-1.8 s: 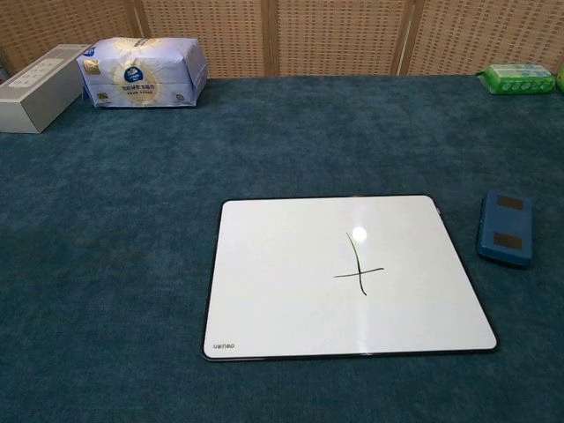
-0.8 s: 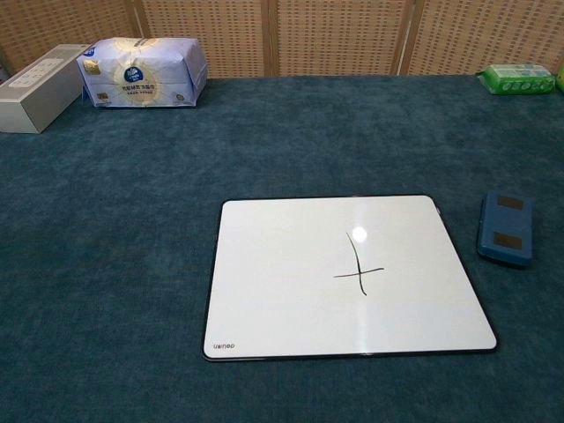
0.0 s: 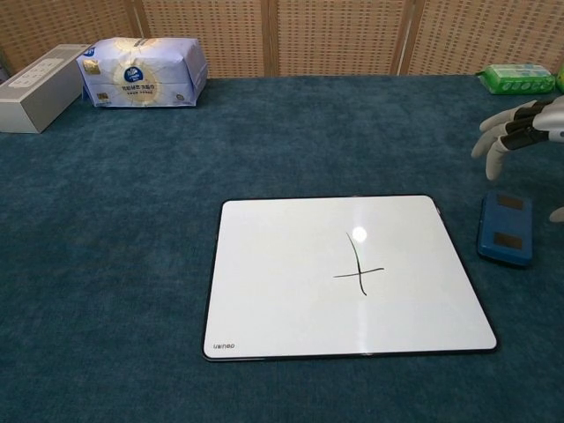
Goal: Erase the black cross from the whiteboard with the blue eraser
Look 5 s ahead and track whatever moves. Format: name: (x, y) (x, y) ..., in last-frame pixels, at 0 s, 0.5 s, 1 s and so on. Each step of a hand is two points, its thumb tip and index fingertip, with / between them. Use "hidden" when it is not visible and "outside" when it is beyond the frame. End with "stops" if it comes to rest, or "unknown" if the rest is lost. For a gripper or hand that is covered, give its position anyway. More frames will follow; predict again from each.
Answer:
blue eraser: (506, 228) (506, 228) (504, 228) (506, 229) (506, 229) (506, 229) (506, 229) (506, 229) (509, 230) (515, 233) (520, 235)
five-fingered robot hand: (552, 218)/(492, 177) (558, 236)/(495, 203) (556, 239)/(494, 208) (552, 236)/(486, 203) (545, 237)/(477, 204) (548, 236)/(480, 204) (548, 241)/(480, 207) (540, 241)/(473, 210) (545, 241)/(484, 211) (547, 242)/(491, 213) (549, 243)/(498, 216)

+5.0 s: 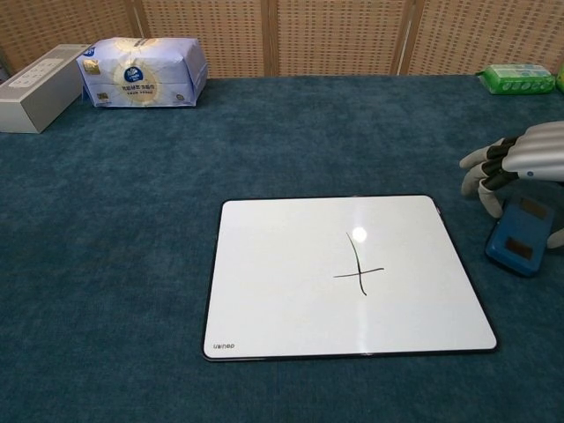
blue eraser: (520, 235) (499, 215) (476, 202) (459, 215) (436, 248) (399, 271) (360, 269) (338, 262) (373, 262) (365, 261) (357, 262)
five-fingered robot hand: (549, 243)/(498, 216) (526, 229)/(480, 193) (502, 221)/(462, 176) (484, 237)/(447, 188) (461, 270)/(424, 221) (421, 292)/(386, 245) (380, 288)/(348, 244) (357, 281)/(328, 237) (393, 281)/(361, 238) (385, 280)/(354, 237) (377, 280)/(347, 238)

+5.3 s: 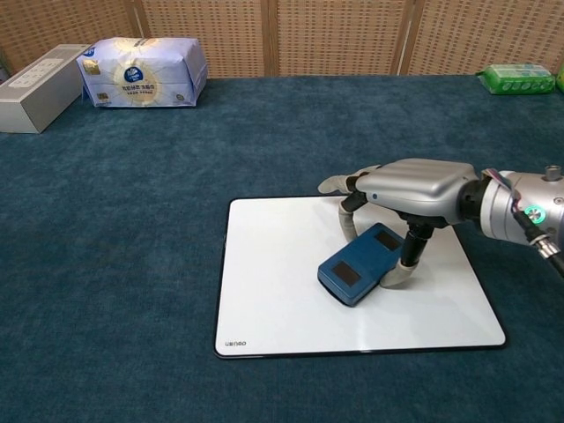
blue eraser: (362, 264) (400, 271) (430, 269) (419, 271) (408, 269) (413, 274) (411, 277) (397, 268) (414, 282) (419, 289) (385, 280)
black-framed whiteboard: (349, 277) (376, 286) (382, 287) stops
five-fingered robot hand: (382, 283)/(352, 240) (422, 290)/(386, 246) (453, 287)/(412, 243) (443, 289)/(401, 250) (436, 282)/(389, 246) (443, 283)/(399, 246) (441, 287)/(399, 248) (426, 279)/(388, 240) (444, 294)/(403, 253) (449, 302)/(408, 259) (416, 290)/(376, 251)

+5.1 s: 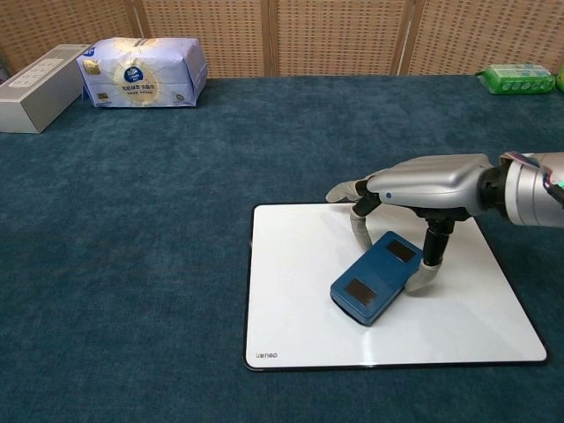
blue eraser: (377, 278) (359, 258) (388, 255) (414, 270) (424, 291) (399, 285) (385, 274) (408, 263) (440, 242) (440, 192) (442, 180)
five-fingered robot hand: (407, 287)/(368, 249) (386, 270)/(352, 232) (415, 267)/(381, 228) (442, 284)/(405, 242) (453, 306)/(413, 260) (429, 297)/(390, 255) (414, 287)/(377, 246) (435, 280)/(399, 236) (467, 259)/(431, 214) (465, 210)/(436, 165) (465, 199)/(439, 155)

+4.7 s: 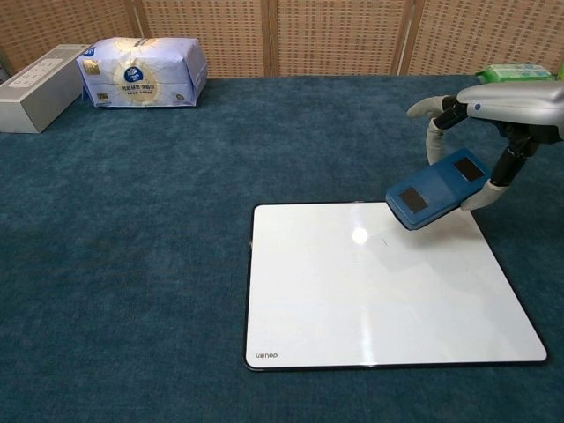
blue eraser: (439, 189) (444, 174) (445, 157) (447, 173) (414, 216) (387, 227) (397, 229) (401, 248) (374, 241) (375, 213) (416, 174)
black-framed whiteboard: (382, 287) (382, 287) (382, 287) (382, 287) (382, 287) (382, 287) (382, 287) (382, 287) (372, 283) (368, 278) (368, 278)
five-fingered robot hand: (464, 207)/(434, 163) (466, 193)/(442, 149) (464, 175)/(446, 134) (467, 191)/(447, 150) (437, 232)/(413, 191) (411, 243)/(386, 203) (421, 246)/(396, 205) (427, 265)/(398, 223) (399, 258)/(373, 216) (398, 228)/(376, 188) (438, 194)/(418, 150)

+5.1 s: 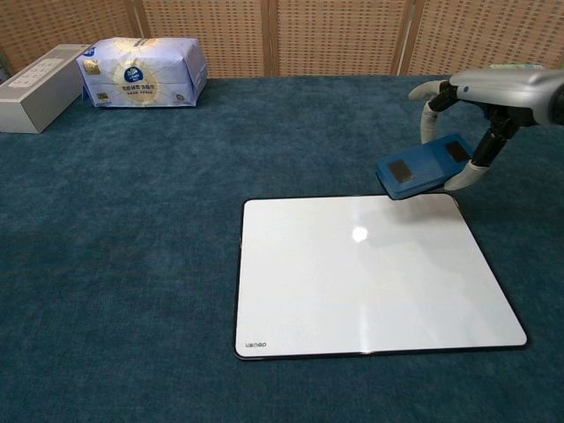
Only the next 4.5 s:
blue eraser: (426, 167) (449, 166) (447, 172) (457, 169) (451, 192) stops
five-fingered robot hand: (447, 187)/(427, 142) (469, 187)/(451, 141) (467, 192)/(449, 149) (477, 189)/(460, 146) (496, 171)/(463, 106) (530, 147)/(500, 70) outside outside outside outside

